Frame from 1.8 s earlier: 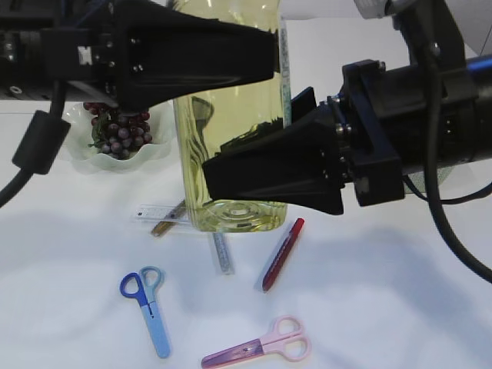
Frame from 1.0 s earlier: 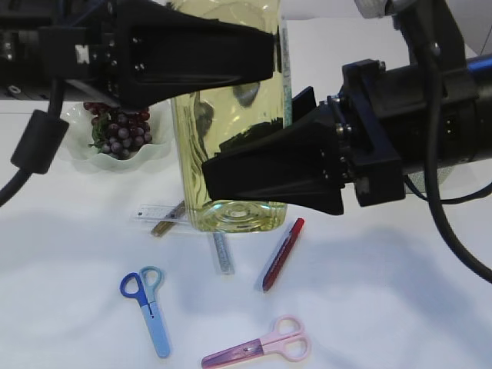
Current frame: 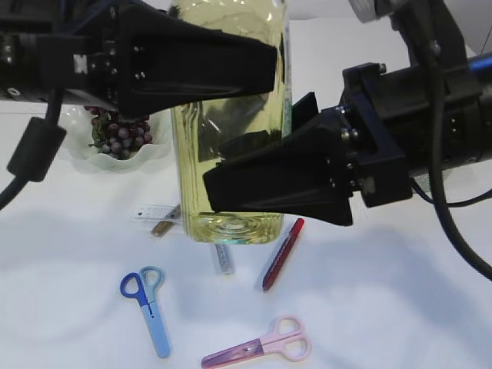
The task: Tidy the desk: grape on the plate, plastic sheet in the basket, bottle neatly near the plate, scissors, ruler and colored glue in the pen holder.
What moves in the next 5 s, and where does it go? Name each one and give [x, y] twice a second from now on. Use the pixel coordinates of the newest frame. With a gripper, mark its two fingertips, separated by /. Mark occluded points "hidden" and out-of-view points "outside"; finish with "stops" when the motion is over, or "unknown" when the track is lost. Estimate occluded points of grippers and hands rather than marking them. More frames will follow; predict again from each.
bottle of yellow tea: [231, 104] [230, 106] [230, 107] [216, 103] [183, 96] [173, 97] [162, 110] [125, 134] [75, 123] [43, 123] [35, 126]
robot's left gripper: [264, 60]/[265, 61] [264, 63]/[264, 66] [263, 66]/[265, 69] [252, 66]/[256, 63] [216, 74]/[218, 74] [204, 80]/[209, 81] [191, 101]/[202, 108] [144, 130]/[165, 140] [89, 119]/[116, 116] [47, 120]/[76, 114] [37, 119]/[67, 114]
robot's right gripper: [206, 187]/[222, 155] [206, 190]/[224, 159] [213, 205]/[231, 176] [214, 207]/[234, 179] [220, 226]/[239, 195] [272, 267]/[299, 238] [351, 298]/[387, 273] [391, 330]/[428, 301] [422, 345]/[459, 312] [430, 347]/[467, 313] [435, 353]/[472, 319]

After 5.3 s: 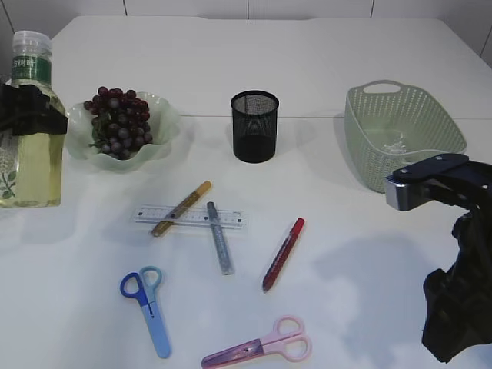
bottle of yellow tea: [32, 128] [10, 122] [10, 121] [26, 127] [36, 137] [52, 141] [71, 154] [82, 160] stops
robot's left gripper: [35, 126]/[65, 124] [5, 108]/[38, 109] [2, 106]/[39, 107] [22, 119]/[59, 117] [26, 122]/[62, 120] [52, 130]/[86, 130] [70, 152]/[102, 153] [81, 148]/[112, 149] stops
robot's right gripper: [436, 354]/[472, 319] [434, 349]/[470, 315] [421, 328]/[458, 296] [425, 265]/[475, 247] [443, 233]/outside [431, 209]/[484, 196] [435, 199]/[488, 185] [436, 198]/[489, 183] stops

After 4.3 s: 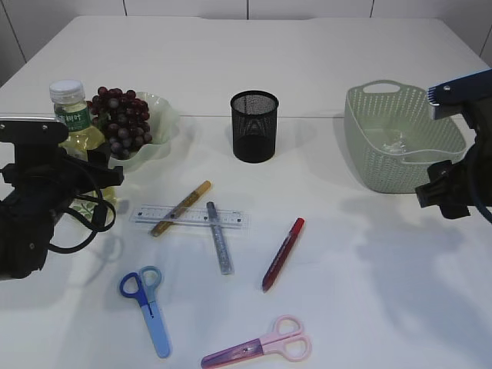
robot's left gripper: [80, 148]/[113, 149] [76, 149]/[110, 150] [78, 148]/[118, 150] [74, 140]/[115, 143] [66, 126]/[108, 128] [48, 92]/[93, 94] [31, 58]/[77, 61] [15, 33]/[61, 34] [7, 57]/[52, 63] outside/[27, 145] outside/[27, 182]
robot's right gripper: [437, 196]/[490, 180] [437, 196]/[490, 180] [437, 196]/[490, 180] [438, 196]/[490, 180] [438, 196]/[490, 180] [438, 196]/[490, 180] [457, 206]/outside [467, 294]/outside [430, 296]/[479, 278] [426, 291]/[479, 278] [433, 357]/[488, 350]

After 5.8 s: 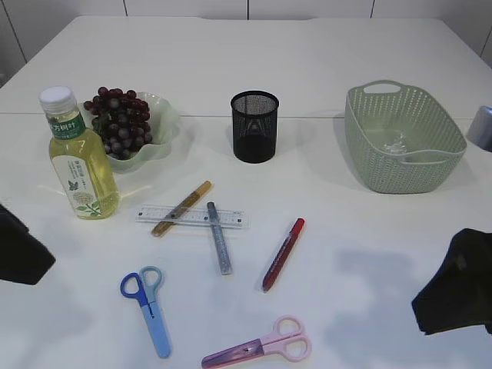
robot's left gripper: [17, 244]/[37, 270] [122, 263]/[134, 307] [155, 283]/[163, 329] [193, 284]/[200, 322] [231, 341]/outside [233, 338]/outside [225, 335]/outside [223, 336]/outside [222, 339]/outside [222, 340]/outside [220, 338]/outside
robot's right gripper: [420, 322]/[477, 324] [483, 289]/outside outside [490, 246]/outside [488, 242]/outside stops

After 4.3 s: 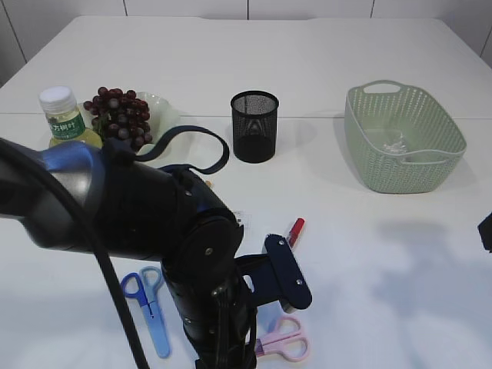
robot's left gripper: [222, 340]/outside [221, 340]/outside [219, 341]/outside [220, 344]/outside [222, 351]/outside [225, 362]/outside outside [245, 366]/outside [234, 364]/outside [230, 357]/outside [228, 353]/outside

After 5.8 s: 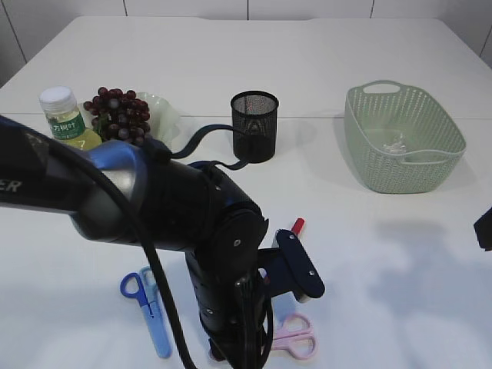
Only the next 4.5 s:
pink scissors: [268, 342] [267, 338] [271, 341] [274, 339] [274, 323] [272, 289] [275, 252] [273, 235] [264, 214] [262, 198]
robot's left gripper: [234, 346]/[239, 364] [236, 352]/[239, 363] [242, 359]/[247, 367] [241, 356]/[246, 365] [238, 344]/[243, 352] [239, 307]/[245, 314] [249, 264]/[255, 270] [245, 255]/[251, 261] [234, 231]/[241, 237] [234, 217]/[241, 222]
robot's right gripper: [484, 240]/outside [484, 240]/outside [482, 240]/outside [482, 240]/outside [480, 239]/outside [436, 227]/[485, 231] [388, 189]/[430, 198] [342, 184]/[377, 197] [320, 173]/[351, 189] [304, 151]/[330, 172]

